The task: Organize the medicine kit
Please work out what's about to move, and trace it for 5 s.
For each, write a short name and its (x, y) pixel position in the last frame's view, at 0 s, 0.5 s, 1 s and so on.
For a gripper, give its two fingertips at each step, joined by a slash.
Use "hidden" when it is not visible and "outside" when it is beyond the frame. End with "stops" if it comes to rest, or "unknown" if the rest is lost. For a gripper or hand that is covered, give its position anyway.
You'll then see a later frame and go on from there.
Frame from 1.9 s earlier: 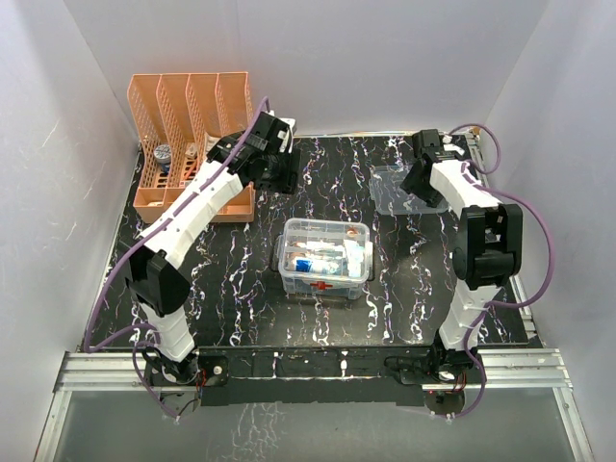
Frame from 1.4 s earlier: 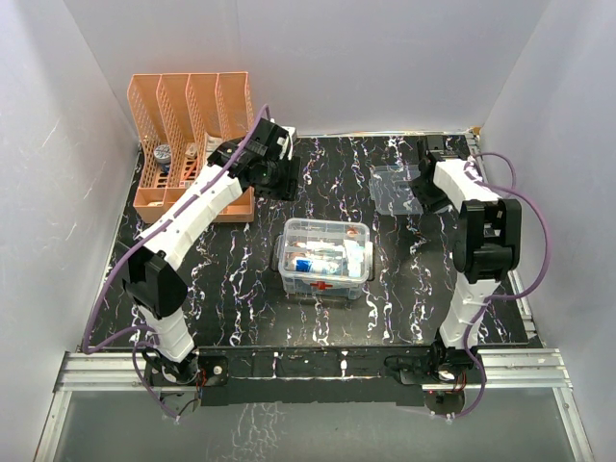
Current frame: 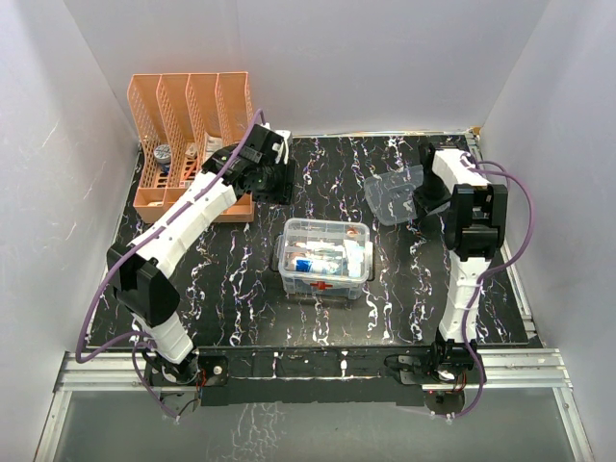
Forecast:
clear plastic lid with black handle: (405, 193) (393, 182) (383, 150) (370, 147) (356, 144) (343, 142) (340, 144) (337, 143) stops
robot's left gripper: (279, 201)/(293, 202) (270, 197)/(286, 199) (265, 184)/(281, 185) (267, 165)/(283, 165) (276, 155)/(291, 155) (281, 134)/(295, 133) (300, 142)/(307, 139) (307, 141)/(311, 137) (315, 144)/(318, 140) (323, 145)/(324, 143) (325, 144)/(325, 144)
robot's right gripper: (421, 218)/(421, 218) (415, 203)/(415, 203) (400, 175)/(400, 175) (377, 154)/(377, 154) (344, 150)/(344, 150) (339, 155)/(339, 155) (337, 158)/(337, 158) stops

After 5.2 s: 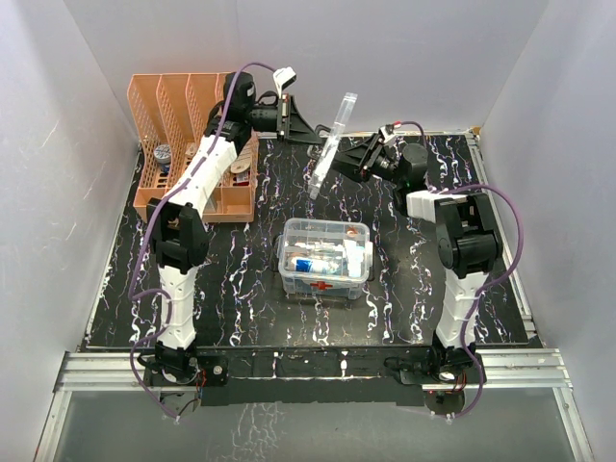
clear plastic lid with black handle: (332, 145) (310, 146) (312, 181) (297, 193) (306, 199) (316, 208) (321, 220) (323, 232) (324, 237) (325, 240) (325, 244)
robot's left gripper: (319, 141)/(319, 141) (296, 132)/(296, 132) (307, 181)/(307, 181) (291, 186)/(291, 186) (305, 194)/(305, 194) (316, 206)/(316, 206) (321, 214)/(320, 215) (324, 226)/(324, 226) (324, 230)/(324, 230) (327, 241)/(327, 241) (329, 244)/(329, 244)
robot's right gripper: (334, 157)/(334, 164) (343, 177)/(349, 186) (355, 174)/(367, 184) (368, 191)/(383, 200) (377, 198)/(397, 210) (380, 202)/(406, 214) (388, 188)/(418, 198) (397, 189)/(428, 200) (402, 194)/(433, 205) (410, 197)/(442, 210) (414, 202)/(447, 215)

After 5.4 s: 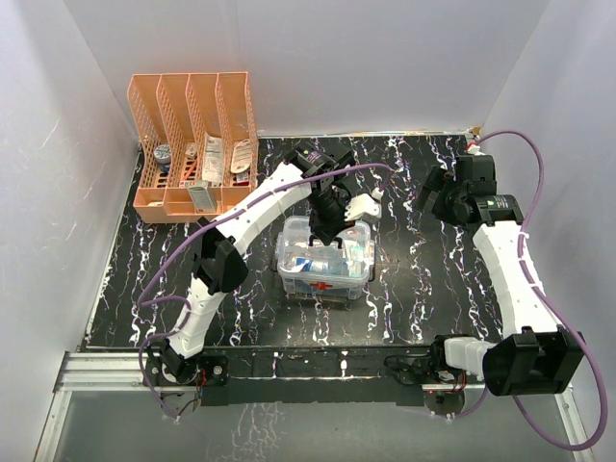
clear plastic lid with black handle: (325, 247) (325, 247) (325, 247) (326, 246) (328, 241) (329, 235) stops
clear first-aid box with red cross: (324, 258) (324, 258) (324, 258) (326, 256) (327, 252) (329, 247) stops
robot's left gripper: (330, 245)/(330, 245) (339, 235)/(336, 262) (339, 226)/(337, 255) (343, 210)/(342, 241) (339, 187)/(341, 218) (343, 168)/(348, 201) (329, 179)/(334, 210) (338, 206)/(341, 235) (354, 213)/(359, 241) (354, 216)/(360, 242) (350, 223)/(354, 250)
robot's right gripper: (419, 205)/(451, 218) (420, 208)/(453, 221) (419, 207)/(452, 221) (418, 210)/(451, 223) (418, 208)/(451, 222) (416, 212)/(449, 226) (416, 212)/(448, 226) (415, 214)/(447, 228) (414, 217)/(446, 232) (417, 225)/(449, 239) (409, 231)/(439, 244)

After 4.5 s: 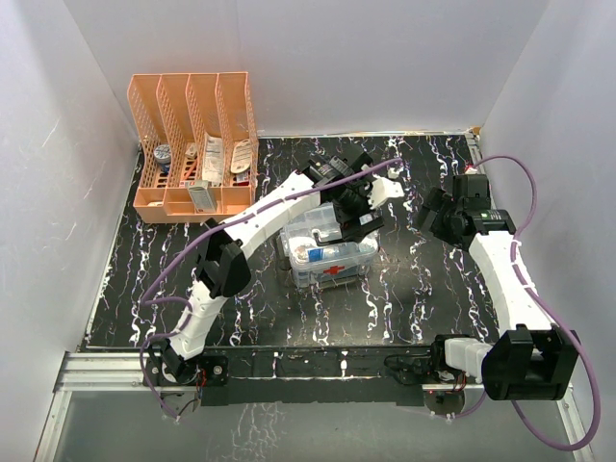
robot's right gripper: (417, 225)/(448, 240) (410, 230)/(441, 243) (408, 241)/(408, 241) (395, 244)/(395, 244) (382, 242)/(382, 242) (374, 239)/(374, 239) (374, 242)/(374, 242) (375, 238)/(375, 238) (376, 234)/(376, 234) (378, 228)/(378, 228) (379, 226)/(379, 226)

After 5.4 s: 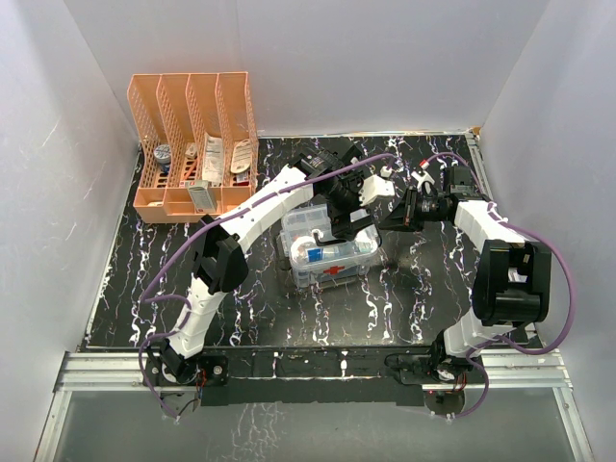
robot's left gripper: (346, 213)/(349, 241) (346, 213)/(349, 241) (348, 205)/(355, 233) (313, 189)/(330, 214) (234, 186)/(261, 204) (233, 198)/(259, 213) (225, 207)/(251, 218) (232, 221)/(258, 228) (250, 239)/(272, 238) (263, 244)/(263, 244) (280, 247)/(280, 247)
robot's right gripper: (379, 225)/(379, 225) (375, 223)/(375, 223) (380, 210)/(380, 210) (370, 183)/(370, 183) (322, 194)/(345, 183) (332, 232)/(329, 201) (317, 247)/(307, 219) (315, 249)/(306, 221) stops

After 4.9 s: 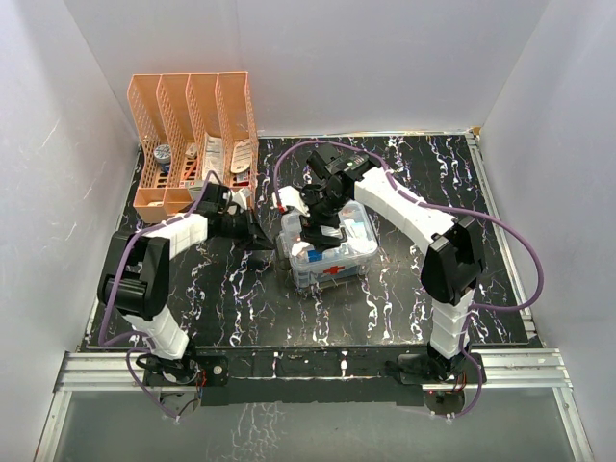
clear plastic lid with black handle: (329, 234) (331, 234) (339, 235) (342, 235) stops
clear first-aid box with red cross: (329, 245) (331, 245) (338, 244) (341, 244) stops
robot's left gripper: (275, 247)/(275, 247) (290, 243)/(290, 243) (288, 232)/(288, 232) (298, 227)/(298, 227) (276, 239)/(276, 239) (286, 248)/(286, 248) (297, 249)/(297, 249) (300, 237)/(300, 237) (300, 235)/(300, 235) (298, 236)/(298, 236) (302, 231)/(302, 231)

